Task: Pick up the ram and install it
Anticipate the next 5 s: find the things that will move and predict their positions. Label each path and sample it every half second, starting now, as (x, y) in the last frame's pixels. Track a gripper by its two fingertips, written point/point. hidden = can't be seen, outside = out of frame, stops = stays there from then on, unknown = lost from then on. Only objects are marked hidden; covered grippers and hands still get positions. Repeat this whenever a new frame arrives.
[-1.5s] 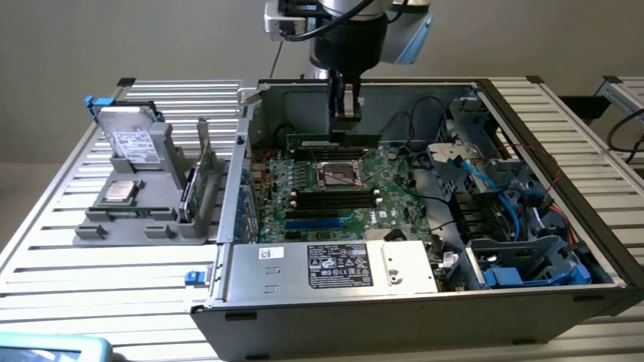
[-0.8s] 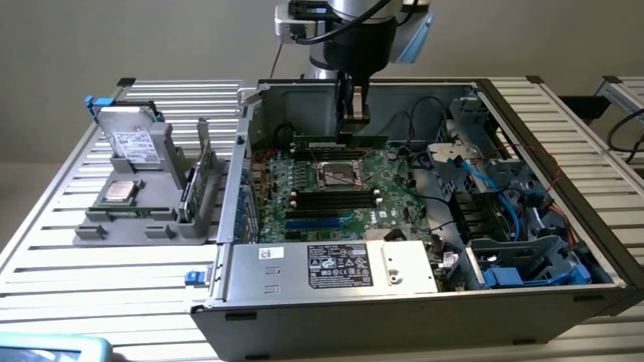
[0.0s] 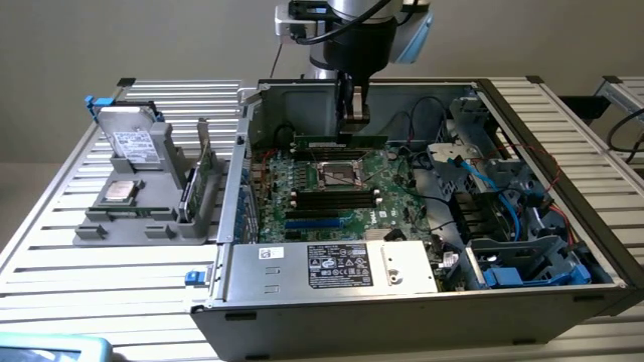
green RAM stick: (341, 143) (340, 145) (339, 147) (339, 151) (338, 156) (338, 160) (338, 164) (337, 168) (337, 172) (337, 176) (337, 181)
gripper: (343, 140)/(343, 141) (342, 141)/(343, 142) (342, 145)/(342, 146) (341, 150)/(341, 151) (341, 154)/(341, 155) (340, 158)/(340, 160) (340, 163)/(340, 164) (339, 167)/(339, 168) (339, 170)/(339, 172) (339, 174)/(339, 176) (338, 179)/(338, 180)

